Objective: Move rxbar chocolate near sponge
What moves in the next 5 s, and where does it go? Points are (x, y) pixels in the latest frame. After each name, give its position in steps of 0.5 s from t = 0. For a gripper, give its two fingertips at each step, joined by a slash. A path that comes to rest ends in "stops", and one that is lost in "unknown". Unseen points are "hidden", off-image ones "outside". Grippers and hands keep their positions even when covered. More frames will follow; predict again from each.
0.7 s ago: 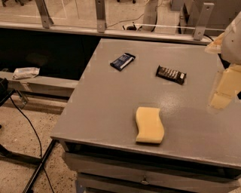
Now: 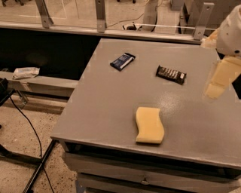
black chocolate rxbar: (171, 75) (171, 75) (171, 75) (171, 75) (171, 75) (170, 76) (171, 73) (177, 69) (179, 73) (178, 101) (178, 124)
robot gripper with yellow fingers: (206, 100)/(201, 45) (192, 92)/(192, 51) (178, 85)/(183, 57) (168, 80)/(176, 62) (167, 82)/(175, 66) (167, 83)/(173, 71) (169, 78)/(172, 70) (176, 74)/(178, 66) (178, 77)/(179, 69) (177, 85)/(175, 79) (171, 91)/(168, 88)

